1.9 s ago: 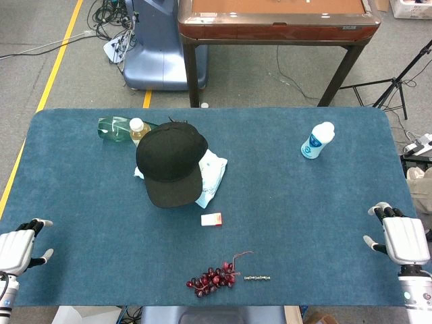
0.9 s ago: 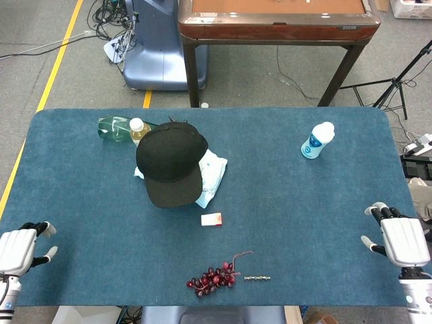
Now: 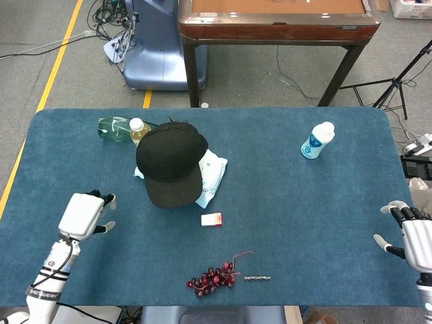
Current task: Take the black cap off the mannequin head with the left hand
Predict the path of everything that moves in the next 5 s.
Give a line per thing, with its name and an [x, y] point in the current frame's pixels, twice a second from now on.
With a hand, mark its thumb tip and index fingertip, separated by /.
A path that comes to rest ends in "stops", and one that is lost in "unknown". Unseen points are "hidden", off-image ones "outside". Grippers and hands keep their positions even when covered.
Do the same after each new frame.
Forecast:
black cap: [171, 164] [171, 164] [171, 164] [171, 164] [171, 164] [172, 161] [173, 160] [172, 158] [171, 158] [169, 157] [170, 150]
left robot hand: [114, 223]/[113, 207] [132, 213]/[132, 199] [146, 213]/[144, 201] [160, 213]/[158, 202] [169, 212]/[166, 201] [173, 204]/[169, 190] [174, 201]/[172, 184] [170, 196]/[170, 183] [166, 195]/[167, 185] [160, 193]/[162, 183] [158, 182]/[158, 174]

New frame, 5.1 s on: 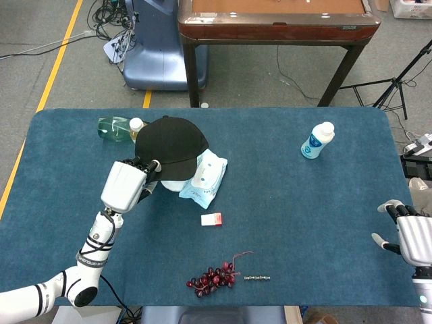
black cap: [170, 148] [169, 140] [165, 133] [159, 125] [143, 123] [113, 117] [86, 118] [69, 140] [77, 172] [78, 195] [79, 209]
left robot hand: [158, 179]/[158, 171] [156, 168]/[155, 160] [148, 155]/[147, 148] [138, 142]/[137, 134] [118, 134]/[116, 126] [92, 130]/[89, 123] [72, 137]/[70, 130] [65, 164]/[65, 155] [70, 195]/[73, 185] [73, 220]/[77, 209] [68, 238]/[72, 220]

